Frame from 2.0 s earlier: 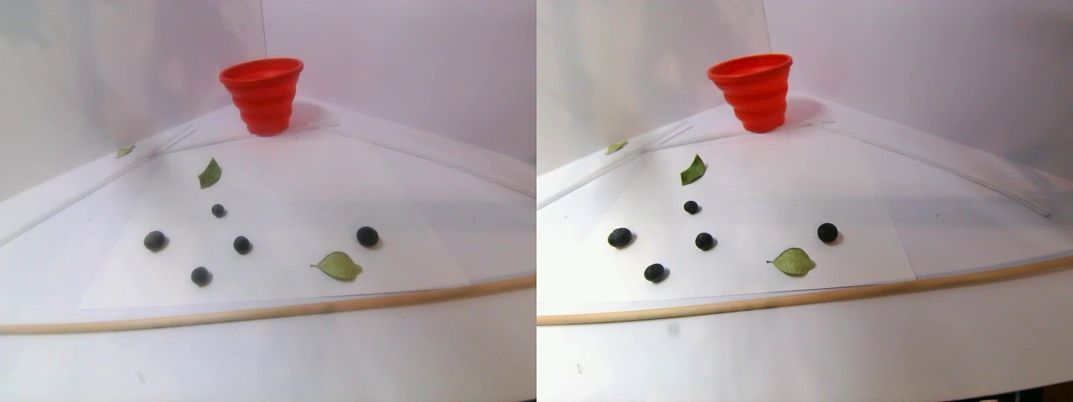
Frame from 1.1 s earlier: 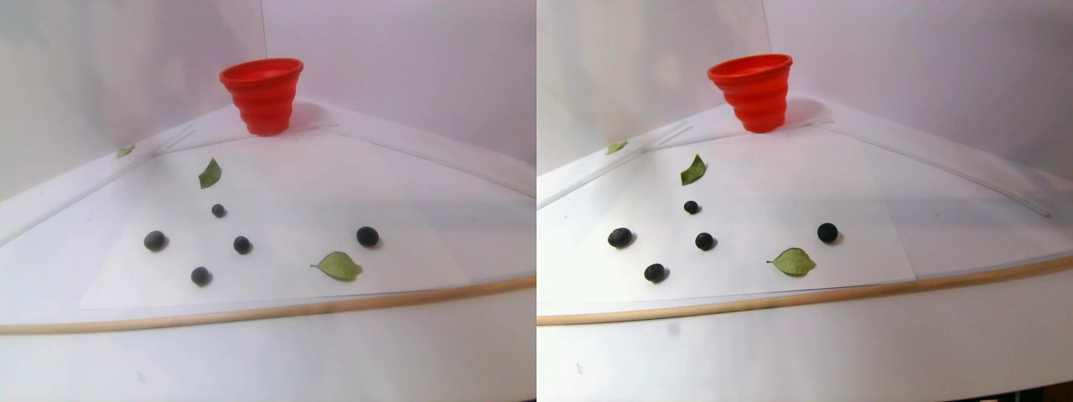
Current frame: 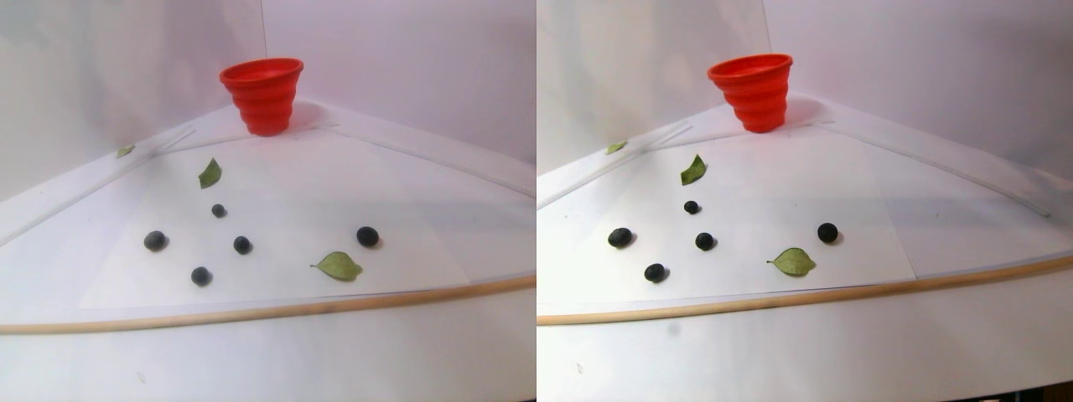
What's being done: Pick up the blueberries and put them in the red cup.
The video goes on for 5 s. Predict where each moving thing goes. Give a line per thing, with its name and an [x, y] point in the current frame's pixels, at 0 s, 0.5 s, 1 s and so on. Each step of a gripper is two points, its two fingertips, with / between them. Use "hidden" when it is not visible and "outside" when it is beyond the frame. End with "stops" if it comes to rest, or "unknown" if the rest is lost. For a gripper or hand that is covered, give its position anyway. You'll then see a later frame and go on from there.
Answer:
black gripper with pink fingertips: outside outside outside outside outside [149, 75]/[199, 80] [157, 115]/[204, 119] [167, 164]/[209, 168] [179, 185]/[216, 187] [184, 201]/[221, 204] [192, 213]/[227, 213]

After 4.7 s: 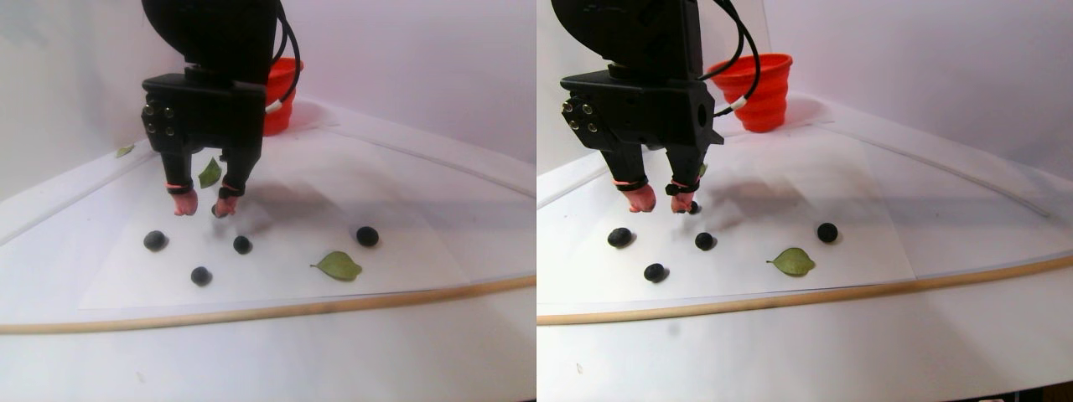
black gripper with pink fingertips: [188, 214]/[223, 214] [196, 211]/[231, 211] [201, 209]/[235, 209] [201, 209]/[234, 209] [198, 211]/[231, 213] [200, 214]/[231, 214] [205, 214]/[230, 214] [206, 214]/[230, 213] [208, 212]/[231, 211] [211, 206]/[235, 206] [213, 203]/[235, 203]

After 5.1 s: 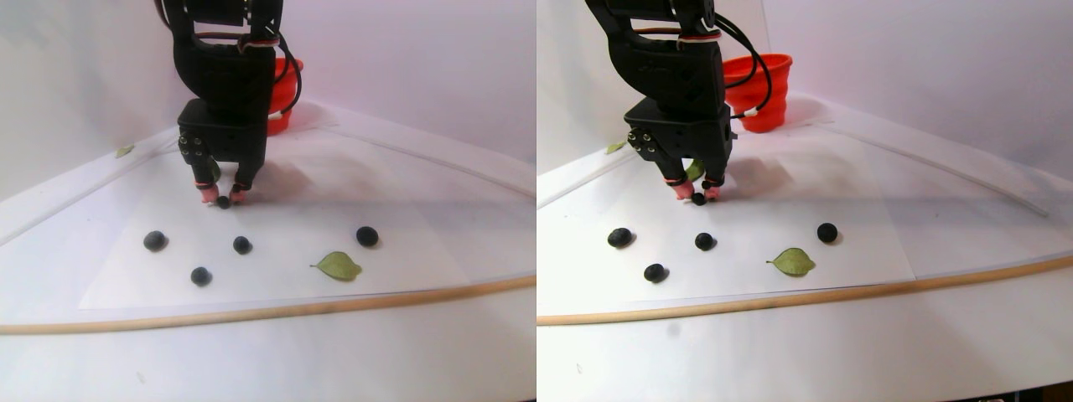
small blueberry: [223, 203] [220, 205] [220, 190] [219, 176] [230, 151] [252, 129] [259, 104] [265, 84] [266, 77] [267, 70] [268, 65]
black gripper with pink fingertips: [213, 203]/[235, 203] [210, 205]/[231, 205] [209, 190]/[231, 190] [208, 174]/[230, 174] [218, 149]/[240, 149] [240, 127]/[264, 127] [249, 103]/[270, 102] [255, 83]/[275, 82] [257, 76]/[276, 76] [259, 69]/[276, 70] [259, 63]/[277, 64]

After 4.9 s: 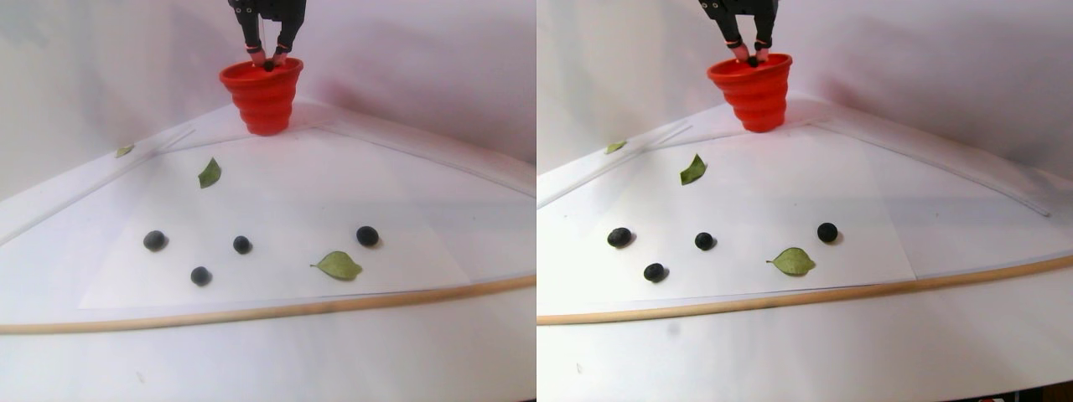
black gripper with pink fingertips: [260, 64]/[277, 65] [257, 60]/[277, 60] [253, 59]/[276, 57] [245, 66]/[272, 65] [236, 85]/[267, 85] [230, 104]/[265, 104] [218, 134]/[258, 134] [211, 171]/[253, 169] [221, 191]/[258, 189] [216, 216]/[253, 216] [211, 248]/[253, 248]

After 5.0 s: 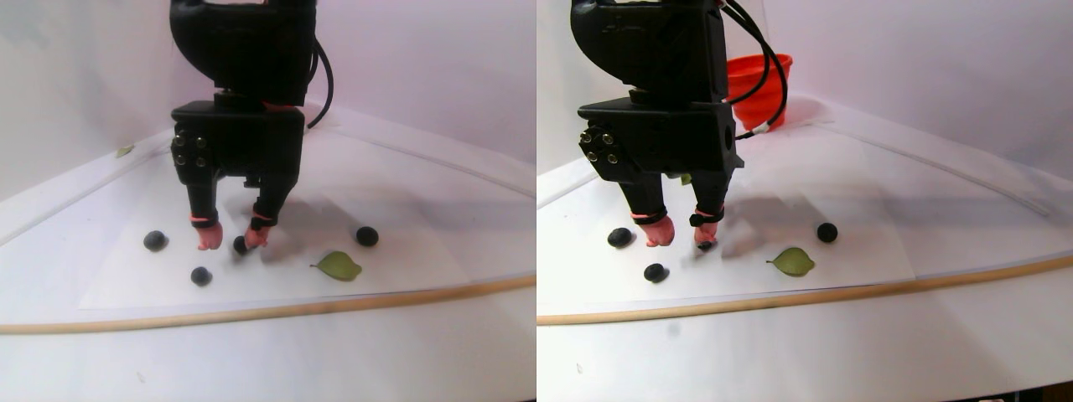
medium blueberry: [241, 245] [241, 245] [241, 245] [242, 245] [243, 245] [245, 245] [252, 226] [258, 196] [261, 174] [271, 157] [278, 130]
black gripper with pink fingertips: [211, 248]/[253, 248] [215, 249]/[255, 249] [219, 249]/[257, 249] [223, 249]/[258, 249] [226, 249]/[258, 249] [230, 248]/[258, 248] [238, 228]/[265, 226] [245, 198]/[270, 196] [250, 176]/[273, 174] [258, 157]/[284, 156] [266, 130]/[290, 129]

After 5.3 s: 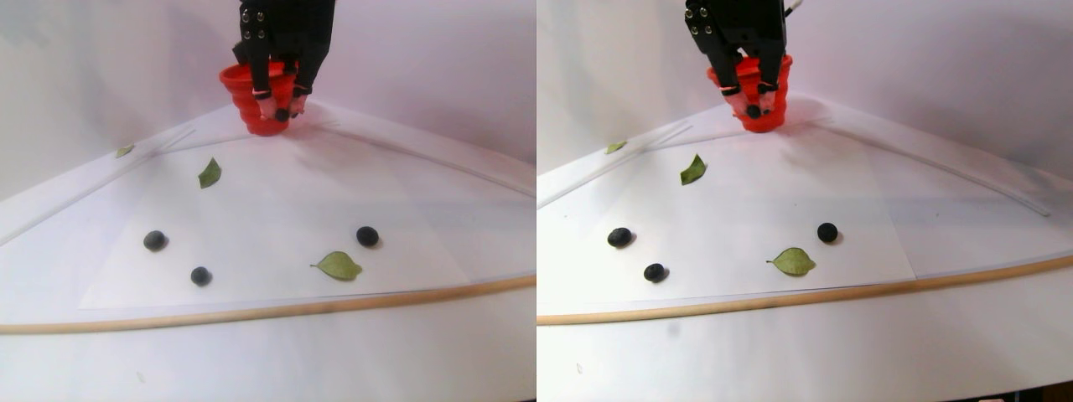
medium blueberry: [282, 116] [283, 95] [280, 83] [278, 68] [277, 52] hidden hidden hidden hidden hidden hidden
black gripper with pink fingertips: [270, 116]/[293, 116] [272, 95]/[295, 94] [268, 84]/[292, 81] [267, 69]/[289, 66] [265, 54]/[285, 52] [256, 62]/[279, 60] [250, 60]/[274, 59] [237, 58]/[263, 56] [224, 62]/[252, 61] [211, 74]/[245, 74] [199, 87]/[240, 87]

